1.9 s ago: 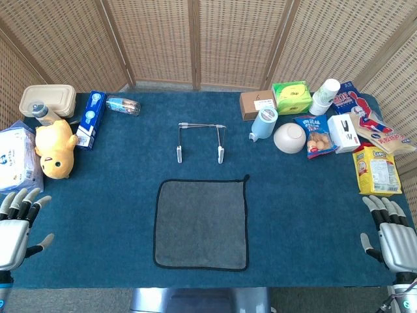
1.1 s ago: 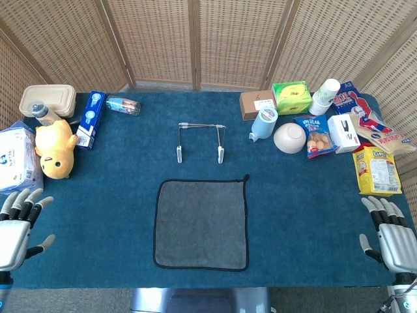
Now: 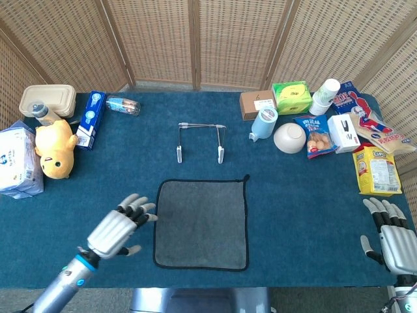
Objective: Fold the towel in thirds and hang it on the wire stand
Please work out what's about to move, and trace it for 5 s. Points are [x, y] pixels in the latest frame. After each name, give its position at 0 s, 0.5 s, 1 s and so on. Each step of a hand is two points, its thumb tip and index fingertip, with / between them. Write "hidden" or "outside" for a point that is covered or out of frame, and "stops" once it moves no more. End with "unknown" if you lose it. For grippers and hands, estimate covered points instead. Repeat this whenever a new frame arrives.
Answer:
left robot hand: [140, 247]/[157, 218] [180, 255]/[200, 230] [197, 267]/[220, 243] [201, 270]/[225, 246] [204, 271]/[227, 245] [205, 270]/[228, 244] [205, 265]/[226, 242] [206, 261]/[220, 246] [205, 260]/[215, 248] [204, 259]/[214, 248] [205, 257]/[213, 248]
right robot hand: [363, 236]/[364, 200] [363, 237]/[364, 201] [365, 238]/[366, 202] [367, 239]/[368, 203] [368, 240]/[370, 204] [370, 241]/[372, 205] [369, 241]/[371, 205] [369, 241]/[372, 205] [370, 242]/[372, 206] stops

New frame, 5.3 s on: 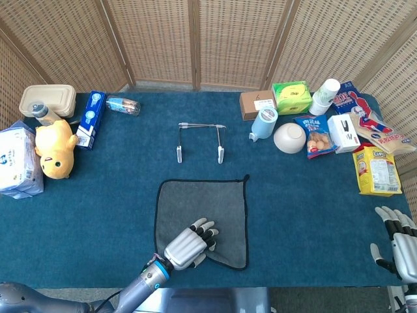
gray and blue towel: [201, 222] [201, 222] [201, 220] [201, 216] [201, 211] [201, 208] [201, 206] [201, 204] stops
left robot hand: [205, 255]/[211, 250] [204, 254]/[207, 252] [207, 246]/[210, 243] [206, 230]/[210, 228] [208, 216]/[211, 213] [207, 208]/[211, 205] [208, 202]/[212, 200] [210, 198]/[213, 195] [211, 197]/[214, 192] [211, 196]/[222, 174] [209, 196]/[225, 163]
right robot hand: [373, 244]/[376, 208] [373, 245]/[377, 209] [374, 245]/[378, 209] [376, 246]/[380, 210] [379, 247]/[383, 212] [379, 249]/[385, 213] [380, 249]/[386, 213] [381, 250]/[387, 214] [382, 250]/[388, 215] [381, 249]/[387, 213] [379, 248]/[385, 213]

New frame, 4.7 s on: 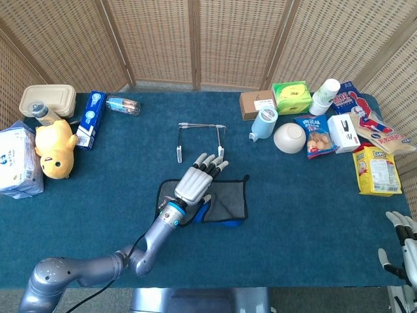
left robot hand: [210, 196]/[227, 162] [207, 197]/[224, 164] [207, 198]/[222, 160] [177, 220]/[194, 188] [170, 227]/[186, 198] [176, 224]/[188, 201] [179, 219]/[190, 202] [179, 215]/[182, 209] [179, 205]/[179, 201] [177, 198]/[177, 193] [172, 193]/[172, 188]
right robot hand: [381, 248]/[386, 213] [379, 248]/[384, 213] [372, 245]/[377, 209] [359, 242]/[362, 206] [360, 243]/[362, 207] [365, 245]/[368, 208] [368, 245]/[372, 209] stops

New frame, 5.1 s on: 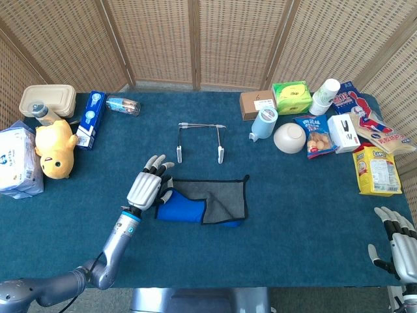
left robot hand: [171, 192]/[171, 186] [167, 191]/[168, 186] [168, 190]/[175, 165] [169, 191]/[177, 164] [165, 193]/[171, 162] [137, 198]/[142, 166] [97, 205]/[96, 172] [79, 206]/[75, 172] [73, 202]/[67, 170] [74, 202]/[68, 168] [76, 201]/[70, 168]
right robot hand: [370, 245]/[375, 209] [371, 246]/[377, 209] [372, 246]/[377, 210] [374, 248]/[380, 211] [365, 242]/[368, 205] [332, 235]/[329, 199] [287, 235]/[275, 200] [252, 235]/[235, 202] [232, 234]/[213, 204] [218, 235]/[199, 208] [214, 228]/[198, 203]

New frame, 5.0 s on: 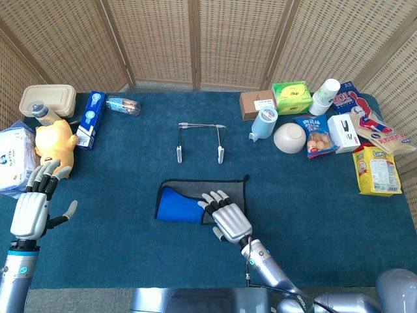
right robot hand: [214, 228]/[198, 203] [215, 224]/[200, 198] [218, 224]/[203, 200] [217, 225]/[205, 209] [216, 228]/[200, 202] [219, 235]/[202, 201] [220, 231]/[206, 199] [218, 220]/[208, 197] [219, 217]/[216, 209] [220, 219]/[219, 215] [221, 220]/[222, 217]

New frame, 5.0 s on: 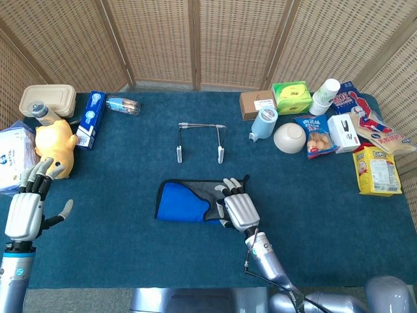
left robot hand: [71, 200]/[64, 167] [69, 201]/[61, 167] [65, 202]/[57, 167] [63, 202]/[54, 168] [65, 202]/[58, 168] [70, 204]/[68, 175] [82, 208]/[88, 180] [103, 203]/[118, 177] [129, 203]/[151, 179] [147, 201]/[171, 180] [151, 199]/[175, 178]
right robot hand: [221, 220]/[222, 217] [225, 208]/[227, 205] [230, 196]/[232, 192] [232, 192]/[227, 177] [236, 194]/[228, 175] [249, 189]/[243, 165] [274, 193]/[268, 166] [293, 199]/[289, 172] [303, 202]/[300, 174] [311, 203]/[309, 173] [313, 202]/[312, 171]

